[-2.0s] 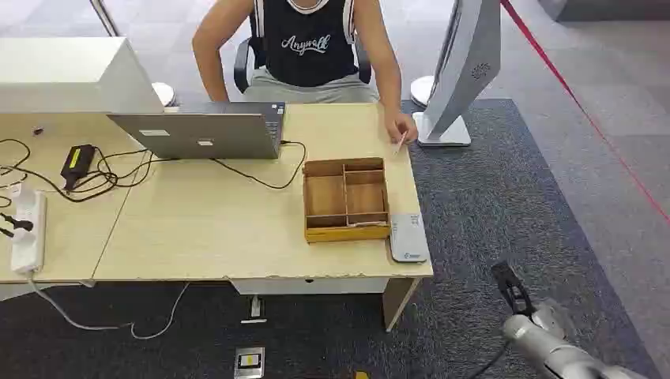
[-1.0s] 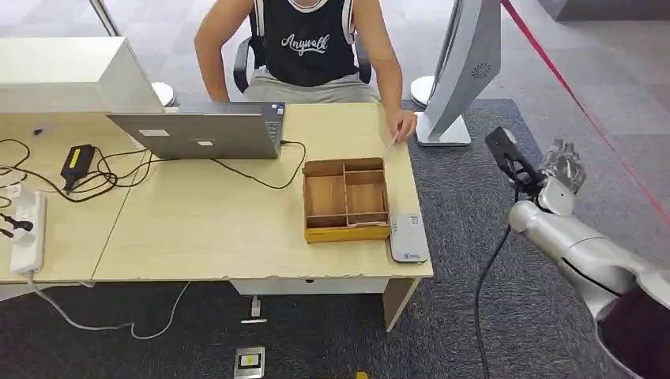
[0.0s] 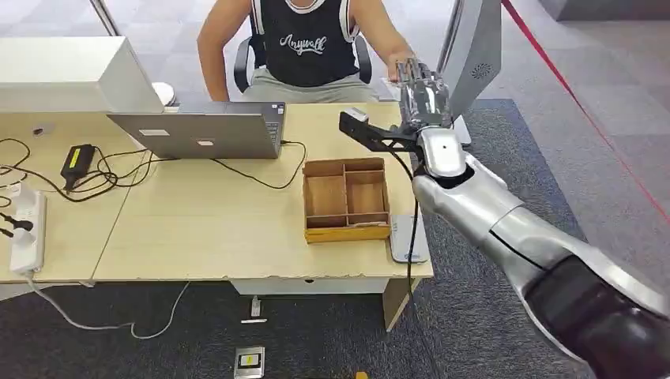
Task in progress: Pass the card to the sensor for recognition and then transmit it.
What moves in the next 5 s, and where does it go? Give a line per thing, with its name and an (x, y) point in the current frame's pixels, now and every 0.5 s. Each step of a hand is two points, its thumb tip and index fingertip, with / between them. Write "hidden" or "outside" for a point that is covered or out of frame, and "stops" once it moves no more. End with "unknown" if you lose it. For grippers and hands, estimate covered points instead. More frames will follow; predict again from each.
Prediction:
small white card: (404, 96) hidden hidden hidden (332, 153) (349, 144) (365, 130) hidden hidden hidden hidden
silver robot hand: (402, 109)/(399, 62) (337, 138)/(322, 85) (328, 153)/(310, 95) (331, 152)/(316, 96) (334, 151)/(321, 96) (354, 146)/(348, 99) (373, 135)/(372, 111) (385, 130)/(387, 109) (388, 130)/(390, 109) (399, 135)/(402, 116) (420, 158)/(425, 144)
human hand on the right: (393, 82)/(404, 77) (353, 84)/(359, 80) (337, 96)/(331, 88) (333, 118)/(334, 115) (329, 139)/(337, 141) (342, 139)/(352, 140) (361, 128)/(369, 127) (367, 131)/(375, 135) (372, 139)/(378, 144) (372, 138)/(379, 144) (368, 133)/(375, 139)

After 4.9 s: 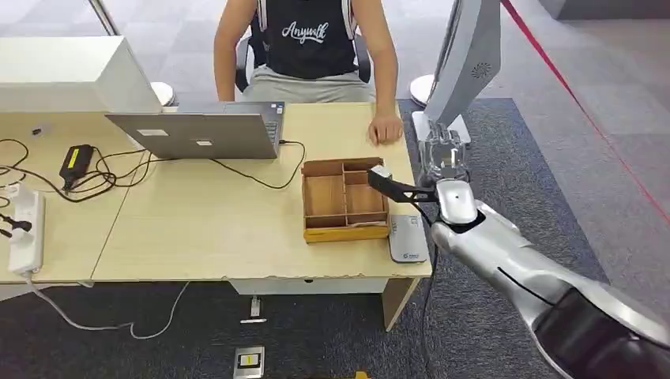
silver robot hand: (422, 157)/(426, 142) (414, 163)/(419, 148) (406, 168)/(412, 154) (400, 180)/(407, 166) (395, 191)/(402, 175) (397, 193)/(405, 177) (401, 194)/(409, 178) (409, 194)/(417, 179) (411, 197)/(421, 183) (410, 204)/(418, 190) (407, 211)/(415, 196)
human hand on the right: (372, 137)/(379, 142) (355, 118)/(361, 124) (338, 98)/(343, 106) (307, 97)/(313, 104) stops

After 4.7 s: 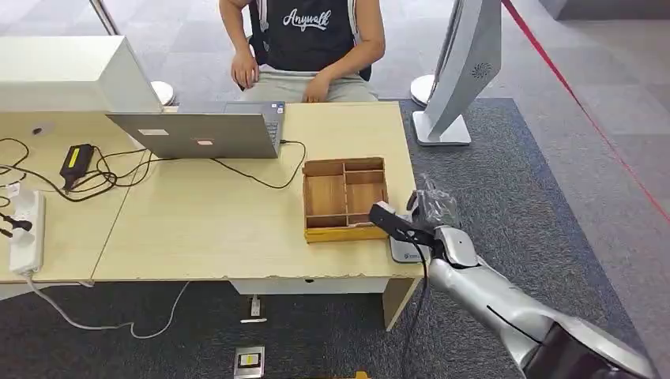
silver robot hand: (408, 207)/(417, 193) (406, 214)/(414, 199) (404, 219)/(413, 204) (405, 219)/(415, 204) (409, 171)/(421, 154) (412, 139)/(425, 120) (415, 107)/(429, 87) (366, 106)/(374, 88) (352, 121)/(357, 99) (356, 128)/(359, 97) (363, 133)/(363, 87)
human hand on the right: (305, 98)/(311, 105) (304, 99)/(310, 105) (311, 83)/(316, 90) (351, 3)/(349, 10) (359, 3)/(359, 1) (367, 37)/(370, 40) (375, 71)/(381, 80) (351, 107)/(367, 117) (344, 116)/(353, 128) (348, 119)/(357, 126) (357, 119)/(367, 120)

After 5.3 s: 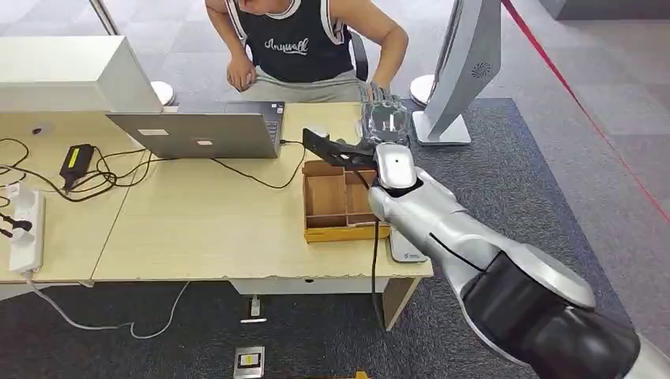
silver robot hand: (363, 134)/(363, 88) (370, 130)/(366, 83) (378, 140)/(370, 89) (377, 183)/(363, 127) (371, 224)/(356, 166) (367, 243)/(361, 184) (371, 245)/(361, 188) (371, 245)/(364, 188) (369, 239)/(363, 183) stops
human hand on the left: (254, 81)/(246, 88) (237, 84)/(227, 91) (224, 91)/(209, 102) (221, 102)/(202, 111) stops

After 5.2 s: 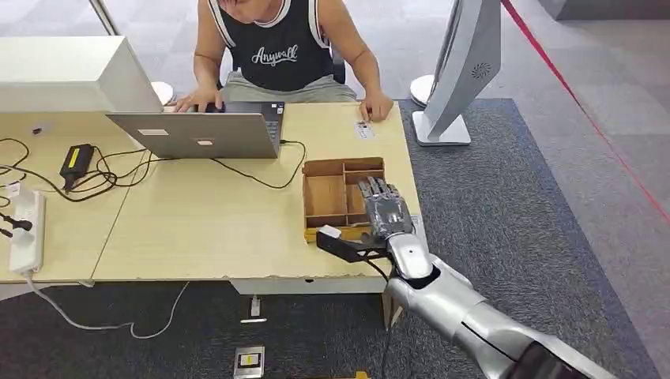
silver robot hand: (365, 237)/(361, 182) (364, 236)/(360, 181) (363, 235)/(359, 180) (360, 228)/(360, 190) (357, 221)/(360, 200) (355, 222)/(358, 202) (356, 225)/(358, 202) (365, 235)/(362, 189) (373, 237)/(368, 186) (378, 236)/(373, 187) (386, 231)/(385, 190)
human hand on the left: (220, 107)/(201, 112) (219, 107)/(202, 112) (219, 108)/(202, 112) (219, 107)/(201, 112) (220, 107)/(200, 112) (221, 99)/(200, 107) (222, 92)/(200, 102) (221, 88)/(199, 97) (221, 88)/(200, 97) (222, 87)/(200, 97) (226, 80)/(205, 91)
human hand on the right: (365, 120)/(373, 118) (365, 120)/(373, 118) (365, 120)/(373, 118) (365, 120)/(373, 118) (365, 120)/(373, 118) (365, 120)/(373, 118) (365, 120)/(373, 118) (365, 120)/(373, 118) (365, 120)/(373, 118) (368, 119)/(376, 118) (382, 125)/(397, 131)

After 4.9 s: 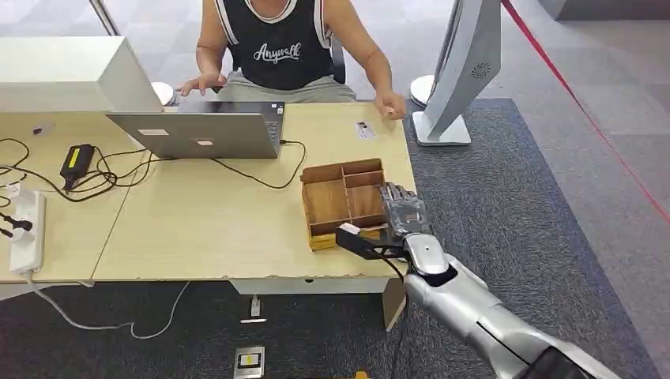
silver robot hand: (385, 232)/(383, 187) (388, 223)/(390, 201) (387, 223)/(389, 202) (386, 222)/(389, 202) (395, 214)/(397, 173) (403, 205)/(404, 143) (394, 209)/(375, 149) (371, 237)/(351, 185) (371, 249)/(355, 198) (371, 251)/(362, 199) (373, 249)/(364, 199)
human hand on the left: (224, 83)/(202, 93) (233, 71)/(215, 83) (242, 71)/(225, 83) (245, 70)/(228, 82) (245, 70)/(230, 81) (246, 70)/(231, 81) (248, 70)/(233, 82) (255, 64)/(248, 73) (262, 66)/(259, 74) (265, 66)/(262, 74) (266, 63)/(264, 72)
human hand on the right: (381, 113)/(390, 117) (386, 173)/(421, 188) (385, 172)/(416, 188) (385, 172)/(416, 188) (385, 171)/(411, 182) (385, 171)/(407, 175) (386, 171)/(412, 182) (386, 171)/(414, 191) (397, 203)/(418, 218) (397, 191)/(421, 204) (392, 176)/(417, 184)

